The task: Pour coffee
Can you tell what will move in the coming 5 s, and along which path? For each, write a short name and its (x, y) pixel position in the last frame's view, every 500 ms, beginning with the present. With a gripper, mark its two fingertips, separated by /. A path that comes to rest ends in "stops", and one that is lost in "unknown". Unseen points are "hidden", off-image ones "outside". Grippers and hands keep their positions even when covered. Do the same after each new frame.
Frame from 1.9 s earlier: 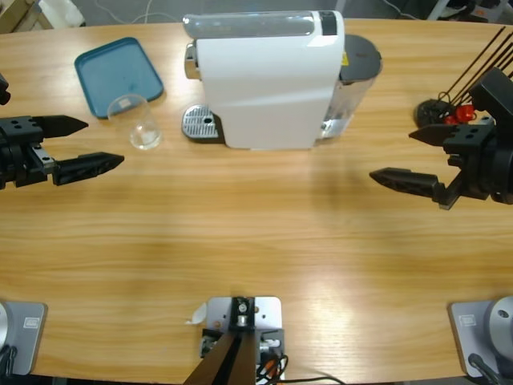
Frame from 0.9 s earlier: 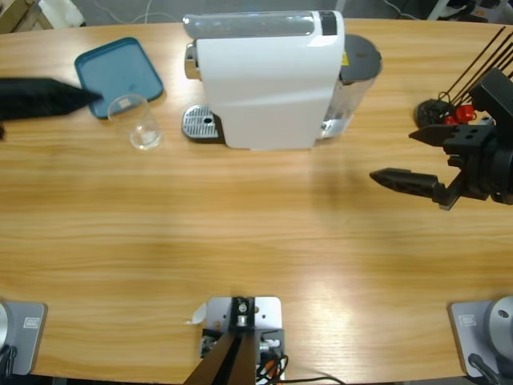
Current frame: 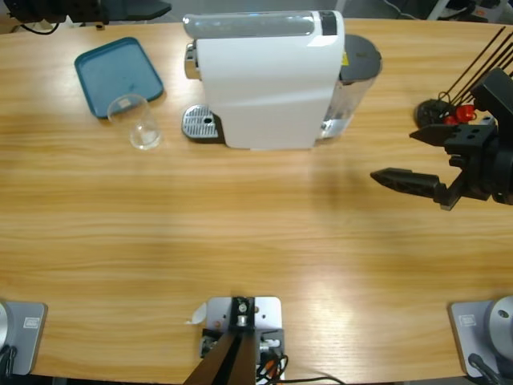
silver coffee machine lever: (248, 25) (248, 25) (248, 25) (248, 25) (248, 22) (263, 5) (298, 4) (305, 3) stops
robot's left gripper: (152, 0)/outside (147, 32)/outside (164, 31)/outside (170, 10)/(170, 10) (175, 15)/(175, 15) outside outside (2, 24)/(44, 31) outside/(16, 72) outside/(3, 76) outside/(5, 75)
robot's right gripper: (395, 175)/(431, 137) (395, 175)/(431, 137) (395, 175)/(431, 137) (395, 175)/(431, 137) (395, 175)/(431, 137) (396, 174)/(430, 138) (396, 174)/(430, 137) (426, 144)/(470, 124) outside (473, 98)/outside (475, 104)/outside

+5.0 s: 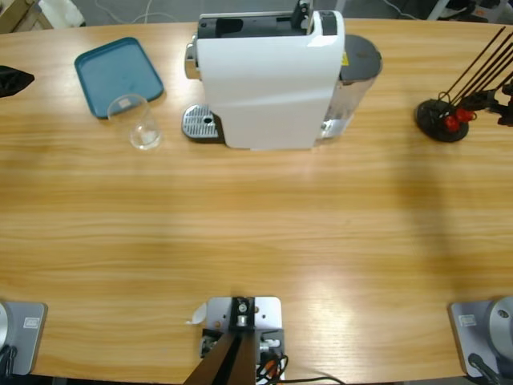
red coffee capsule: (465, 113) (465, 113) (463, 114) (462, 113) (462, 111) (464, 112) (463, 112) (463, 111) (463, 110) (463, 109) (451, 118)
robot's right gripper: (475, 104)/outside (464, 109)/(502, 116) (463, 111)/(496, 117) (473, 116)/(476, 117) (475, 116)/(475, 116) (487, 118)/(487, 118) (467, 111)/outside (456, 111)/(496, 117) (470, 118)/(474, 118) (474, 116)/(474, 116) (478, 115)/(478, 115)

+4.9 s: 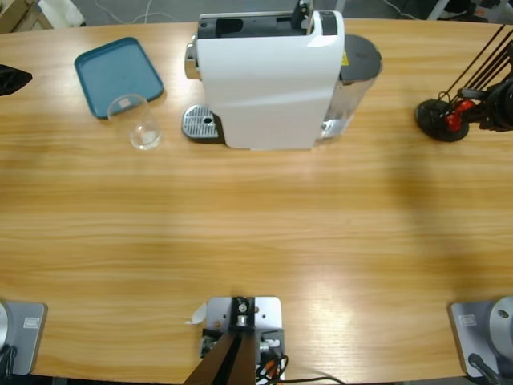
red coffee capsule: (464, 107) (397, 162) (361, 188) (355, 191) stops
robot's right gripper: (477, 116)/(477, 116) (489, 112)/(507, 114) (441, 125)/(484, 128) (438, 127)/(479, 130) (455, 122)/(488, 126) (448, 120)/(480, 125) (456, 124)/(486, 128) (453, 123)/(480, 128) (446, 129)/(473, 135) (443, 124)/(469, 130) (446, 124)/(470, 129)

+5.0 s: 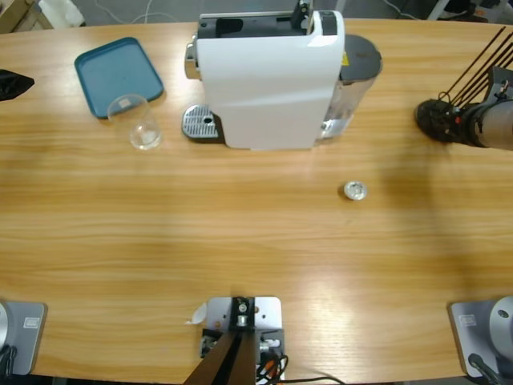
red coffee capsule: (453, 122) (452, 121) (456, 116) (483, 95) (511, 72) hidden hidden (204, 7) (192, 17) (208, 3) (221, 13)
robot's left gripper: outside/(5, 79) outside/(5, 79) outside/(5, 79) outside/(7, 80) outside/(8, 81) outside/(11, 82) outside/(15, 86) outside/(20, 88) outside/(28, 91) stops
robot's right gripper: (446, 124)/(470, 129) (460, 127)/(460, 127) (464, 127)/(464, 127) (501, 114)/(501, 114) outside outside outside outside outside outside (245, 4)/(245, 4)

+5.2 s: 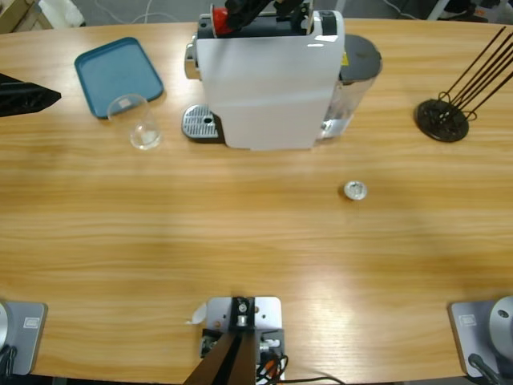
silver coffee machine lever: (305, 3) (305, 3) (305, 3) (305, 3) (305, 3) (305, 3) (302, 3) (292, 3) (273, 7) hidden hidden
robot's right gripper: (246, 7)/(246, 7) (236, 22)/outside (233, 30)/outside outside outside outside outside outside outside outside (220, 5)/(220, 5)

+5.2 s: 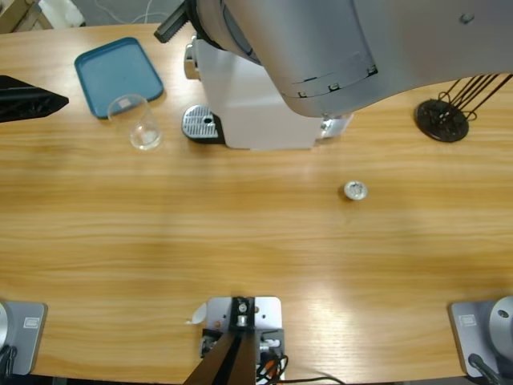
robot's left gripper: (11, 83)/(41, 98) (11, 86)/(41, 101) (11, 89)/(41, 104) (11, 90)/(41, 105) (11, 90)/(41, 106) (7, 91)/(44, 110) outside/(35, 111) (59, 114)/(95, 128) (95, 134)/(128, 149) (111, 131)/(145, 145) (112, 122)/(146, 132)
robot's right gripper: (214, 12)/(214, 12) (205, 18)/(205, 18) (217, 12)/(217, 12) (220, 28)/(220, 28) (215, 36)/(244, 11) outside (433, 136)/(490, 107) (429, 153)/(482, 128) (425, 157)/(476, 131) (427, 157)/(476, 131) (425, 160)/(472, 133)

